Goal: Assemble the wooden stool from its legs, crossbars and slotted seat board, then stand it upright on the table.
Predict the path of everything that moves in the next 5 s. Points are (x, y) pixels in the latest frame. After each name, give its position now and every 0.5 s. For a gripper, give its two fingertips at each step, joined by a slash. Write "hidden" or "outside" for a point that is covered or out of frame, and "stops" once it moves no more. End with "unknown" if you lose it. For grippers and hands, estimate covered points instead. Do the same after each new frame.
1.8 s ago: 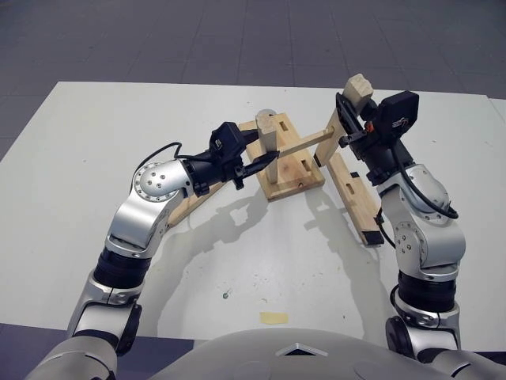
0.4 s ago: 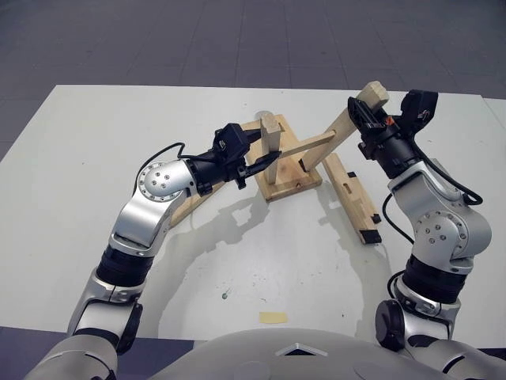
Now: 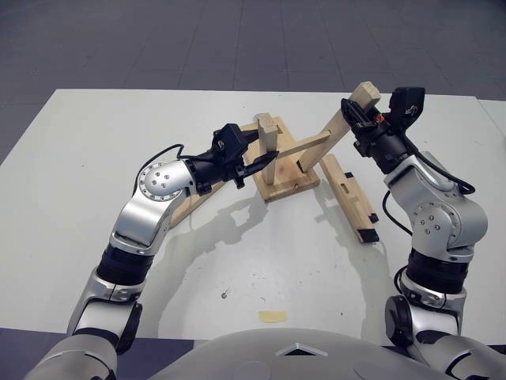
slotted wooden seat board: (277, 158) (272, 160) (273, 157) (274, 156) (274, 155) (276, 155) (276, 156) (273, 158) (269, 161) (266, 169) (263, 181)
wooden stool leg: (268, 148) (256, 148) (255, 144) (255, 144) (250, 141) (251, 140) (246, 138) (236, 135) (226, 132) (222, 128) (222, 123)
wooden stool leg: (338, 127) (329, 129) (333, 127) (334, 127) (333, 130) (333, 132) (327, 136) (316, 142) (306, 148) (278, 155) (239, 164)
short wooden crossbar: (302, 145) (293, 146) (294, 144) (295, 144) (289, 145) (290, 145) (286, 146) (276, 147) (266, 149) (251, 149) (234, 149)
left gripper: (263, 132)/(279, 153) (265, 117)/(281, 144) (257, 78)/(287, 127) (254, 52)/(290, 97) (255, 59)/(294, 96) outside outside outside (75, 0)/(149, 0) (102, 25)/(167, 32) (147, 67)/(197, 86)
right gripper: (342, 99)/(365, 103) (330, 101)/(353, 105) (328, 106)/(361, 108) outside (337, 7)/(378, 28) outside outside outside (308, 89)/(349, 91) (306, 99)/(346, 99) (302, 115)/(341, 112)

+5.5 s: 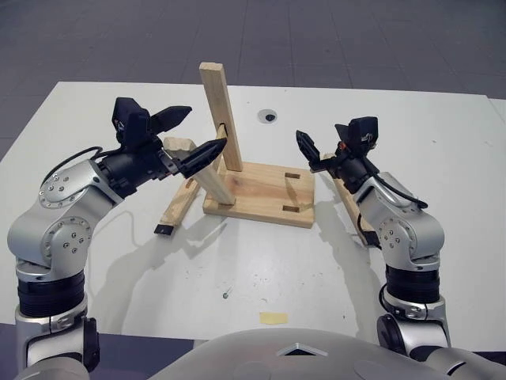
slotted wooden seat board: (260, 194) (263, 183) (270, 180) (275, 182) (275, 183) (269, 182) stops
wooden stool leg: (221, 117) (250, 100) (274, 94) (291, 97) (294, 97) stops
wooden stool leg: (201, 172) (211, 140) (225, 126) (230, 115) (229, 112) (227, 106) stops
short wooden crossbar: (217, 149) (233, 126) (249, 115) (260, 113) stops
black-tipped wooden leg: (353, 198) (354, 198) (354, 199) (353, 198) (353, 198) (353, 198) (349, 197) (338, 196) stops
short wooden crossbar: hidden (368, 198) (368, 198) (367, 197) hidden (367, 197) (368, 197) (375, 199) (376, 199) (374, 199) (372, 177)
left gripper: (191, 108)/(227, 139) (211, 86)/(248, 112) (230, 76)/(268, 97) (224, 47)/(267, 65) (184, 32)/(232, 44) (132, 29)/(187, 36) (103, 46)/(160, 50) (94, 63)/(152, 65) (103, 66)/(159, 71) (110, 70)/(164, 76) (121, 66)/(172, 70)
right gripper: (297, 131)/(336, 124) (293, 159)/(329, 150) (284, 188)/(316, 172) (267, 200)/(299, 182) (311, 177)/(356, 166) (336, 164)/(380, 157) (345, 179)/(389, 172) (338, 190)/(382, 184) (361, 188)/(401, 188) (362, 201)/(389, 202) (366, 183)/(384, 182)

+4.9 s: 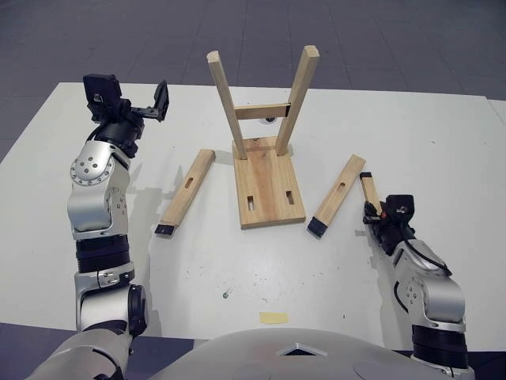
short wooden crossbar: (372, 198) (376, 95) (364, 37) (326, 48) (289, 59) (224, 44) (144, 30) (161, 148) (166, 158) (171, 159) (176, 163)
left gripper: (112, 75)/(165, 80) (158, 28)/(201, 30) (195, 0)/(229, 0) (216, 0)/(242, 0) (238, 0)/(256, 0) (251, 0)/(265, 0) outside (142, 116)/(150, 113) (148, 127)/(155, 125) (154, 129)/(162, 127) (163, 134)/(170, 134)
right gripper: (366, 202)/(383, 202) (368, 108)/(391, 102) (354, 56)/(380, 47) (319, 68)/(343, 56) (284, 80)/(306, 66) (269, 87)/(299, 65) (291, 89)/(342, 55) (328, 100)/(394, 71) (323, 106)/(387, 79) (320, 107)/(383, 79) (318, 107)/(381, 79)

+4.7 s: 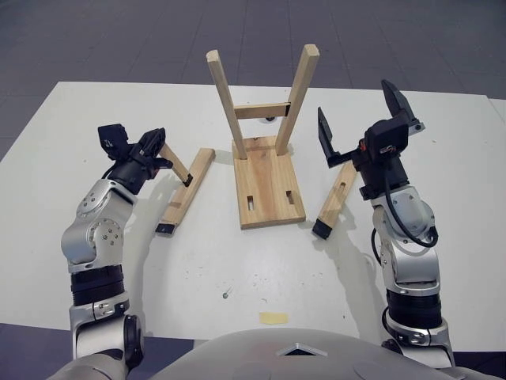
black-tipped wooden leg: (186, 191) (188, 192) (189, 192) (192, 192) (193, 192) (193, 192) (206, 194) (225, 199) (225, 199) (218, 197) (198, 192)
short wooden crossbar: (172, 161) (177, 164) (179, 163) (182, 164) (183, 162) (183, 161) (187, 176) (193, 199) (193, 199) (187, 193) (174, 180)
left gripper: (157, 131)/(164, 129) (166, 135)/(173, 136) (170, 133)/(176, 133) (169, 128)/(178, 128) (153, 89)/(171, 87) (149, 60)/(183, 59) (163, 89)/(203, 90) (167, 120)/(208, 123) (183, 176)/(225, 186) (188, 195)/(223, 214) (161, 178)/(191, 202)
right gripper: (319, 108)/(383, 79) (318, 107)/(381, 78) (318, 105)/(382, 76) (318, 102)/(382, 74) (316, 102)/(380, 73) (310, 103)/(374, 74) (307, 104)/(371, 75) (307, 108)/(369, 82) (309, 121)/(369, 98) (310, 129)/(371, 111) (311, 130)/(373, 116)

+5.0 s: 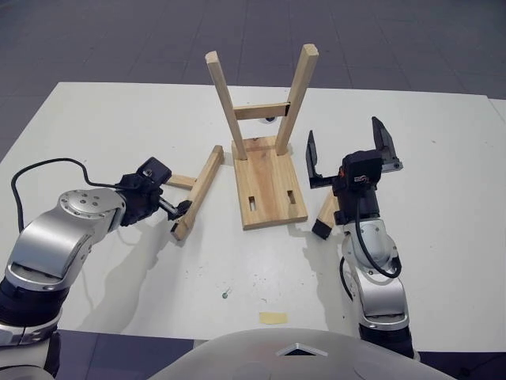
black-tipped wooden leg: (198, 192) (198, 192) (196, 189) (178, 169) (189, 104) (200, 39) (217, 0) (313, 41) (308, 52) (346, 64) (368, 85)
short wooden crossbar: (174, 180) (174, 180) (177, 173) (155, 144) hidden hidden hidden (295, 9) (293, 16) (316, 29) (327, 50)
left gripper: (161, 178)/(191, 202) (170, 199)/(197, 219) (179, 198)/(195, 212) (155, 177)/(168, 188) (163, 109)/(185, 115) (171, 41)/(201, 43) (192, 0)/(213, 6) (251, 44)/(255, 78) (253, 55)/(256, 88) (222, 39)/(244, 82) (193, 29)/(232, 79)
right gripper: (311, 130)/(373, 116) (315, 127)/(379, 116) (317, 130)/(380, 120) (317, 130)/(380, 120) (318, 80)/(356, 93) (319, 30)/(332, 67) (344, 0)/(318, 28) (348, 0)/(334, 47) (353, 7)/(345, 57) (394, 23)/(383, 67) (415, 47)/(403, 84)

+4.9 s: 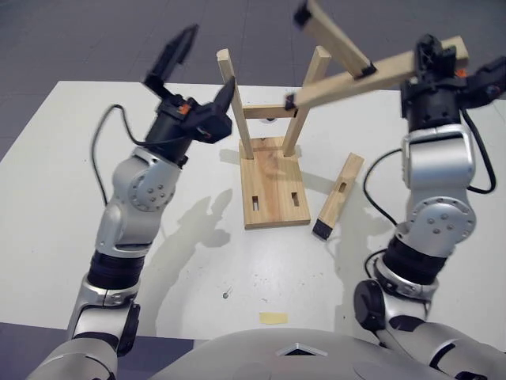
black-tipped wooden leg: (376, 74) (333, 132) (290, 190) (216, 201) (181, 222) (181, 222) (181, 222) (181, 222) (181, 222) (179, 221) (176, 217)
short wooden crossbar: (334, 40) (295, 94) (256, 148) (256, 148) (256, 148) (261, 147) (266, 146) (270, 146) (288, 152) (303, 154) (308, 151)
left gripper: (197, 25)/(234, 77) (177, 43)/(223, 88) (157, 61)/(212, 100) (172, 66)/(221, 104) (145, 55)/(201, 90) (149, 63)/(202, 97) (152, 71)/(203, 104) (156, 78)/(204, 111) (160, 152)/(199, 175) (163, 201)/(192, 220) (168, 207)/(185, 222)
right gripper: (427, 36)/(414, 75) (366, 91)/(362, 118) (305, 147)/(310, 161) (207, 139)/(217, 154) (266, 129)/(293, 124) (270, 139)/(291, 135) (275, 148)/(289, 146) (280, 158)/(286, 157) (298, 171)/(305, 170) (312, 176)/(320, 175) (317, 173)/(326, 173)

